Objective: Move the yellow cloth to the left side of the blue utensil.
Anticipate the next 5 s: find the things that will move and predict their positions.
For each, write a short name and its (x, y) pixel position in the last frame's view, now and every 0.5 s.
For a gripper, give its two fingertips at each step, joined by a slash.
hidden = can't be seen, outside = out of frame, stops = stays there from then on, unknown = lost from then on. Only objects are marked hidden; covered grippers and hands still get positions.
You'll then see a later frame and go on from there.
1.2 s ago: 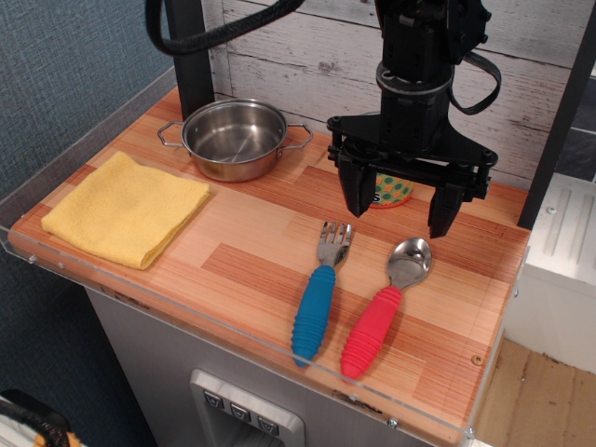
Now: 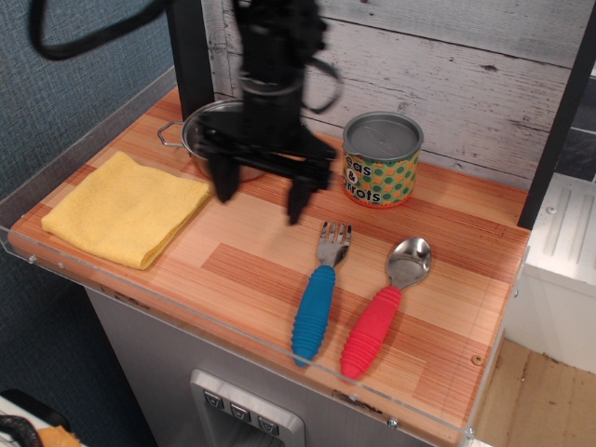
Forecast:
yellow cloth: (126, 210) (126, 210) (126, 210) (126, 210) (126, 210) (132, 214) (149, 221) (165, 229) (187, 236) (214, 247) (222, 252)
black robot gripper: (224, 202)/(293, 223) (125, 193)/(186, 205) (95, 191)/(128, 197) (106, 205)/(117, 207) (119, 208)/(128, 210) (128, 217)/(139, 220) (145, 224)/(156, 227) (162, 231)/(173, 233) (184, 237)/(196, 240) (211, 246)/(223, 249) (219, 251)/(231, 255)

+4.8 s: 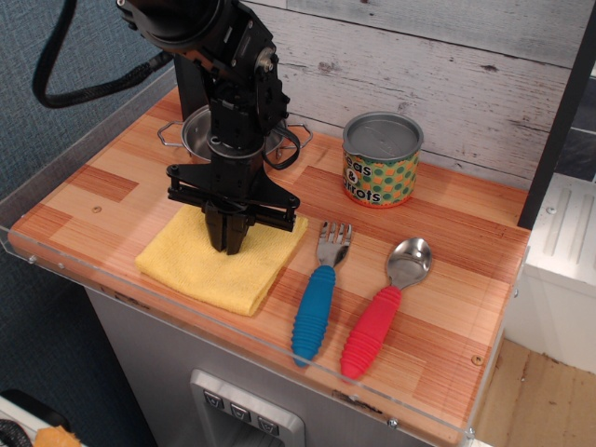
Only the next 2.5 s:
black robot gripper: (219, 250)/(231, 254) (218, 253)/(230, 257) (198, 242)/(237, 251) (186, 218)/(253, 232) (214, 198)/(285, 215) (256, 205)/(333, 225)

